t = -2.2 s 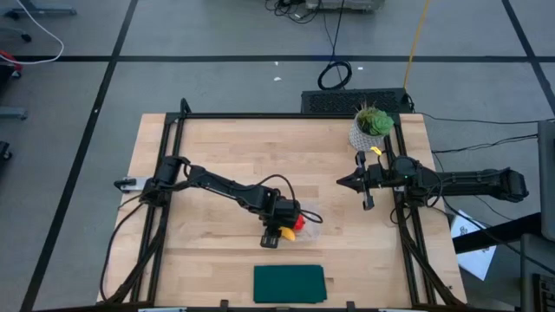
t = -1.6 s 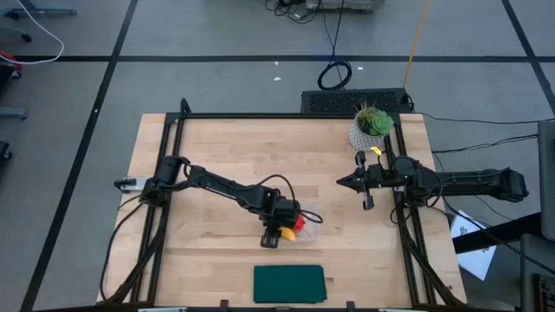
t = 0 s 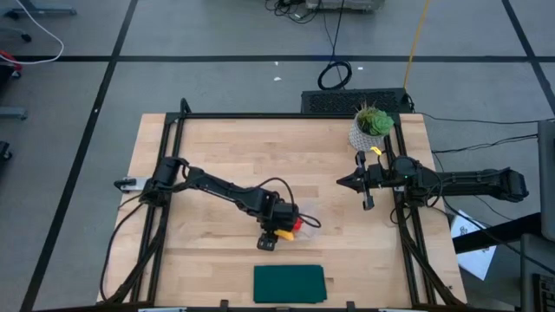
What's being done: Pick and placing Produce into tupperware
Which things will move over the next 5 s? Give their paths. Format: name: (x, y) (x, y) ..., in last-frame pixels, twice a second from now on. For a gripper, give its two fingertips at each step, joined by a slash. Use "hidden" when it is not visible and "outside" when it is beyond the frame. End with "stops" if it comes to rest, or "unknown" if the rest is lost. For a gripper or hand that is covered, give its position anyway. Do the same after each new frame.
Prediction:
robot's left gripper: (279, 226)/(276, 239) (279, 227)/(276, 238) (279, 226)/(277, 237) (280, 224)/(277, 235) (281, 223)/(277, 236) (280, 222)/(277, 234) (280, 221)/(277, 233) (279, 222)/(276, 230) (278, 221)/(276, 230) stops

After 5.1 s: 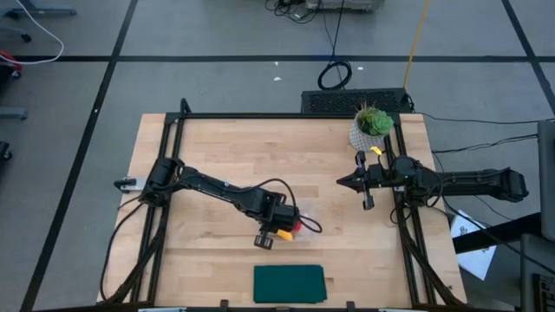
robot's left gripper: (277, 225)/(277, 226) (275, 224)/(275, 224) (277, 220)/(277, 220) (282, 217)/(282, 217) (286, 213)/(286, 213) (283, 202)/(283, 202) (269, 187)/(269, 187) (258, 179)/(258, 179) (237, 164)/(237, 165) (200, 140)/(200, 141) (209, 145)/(209, 145)

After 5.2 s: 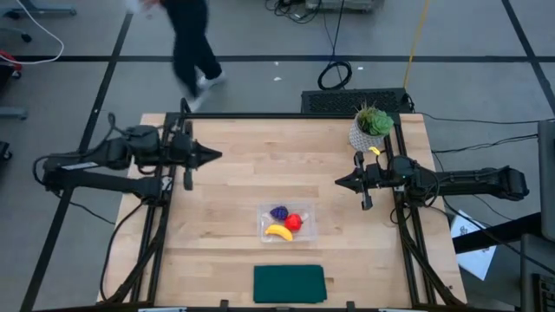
robot's left gripper: (221, 153)/(221, 153) (228, 162)/(228, 162) (234, 171)/(234, 171) (235, 178)/(235, 178) (232, 174)/(232, 174) (225, 172)/(225, 172) (220, 172)/(220, 172) (220, 174)/(220, 174) (220, 173)/(220, 173) (220, 164)/(220, 164) (219, 163)/(219, 163)
robot's right gripper: (336, 180)/(336, 180) (335, 181)/(335, 181) (335, 181)/(335, 181) (336, 171)/(336, 171) (337, 175)/(337, 175) (342, 175)/(342, 175) (345, 177)/(345, 177) (348, 177)/(348, 177) stops

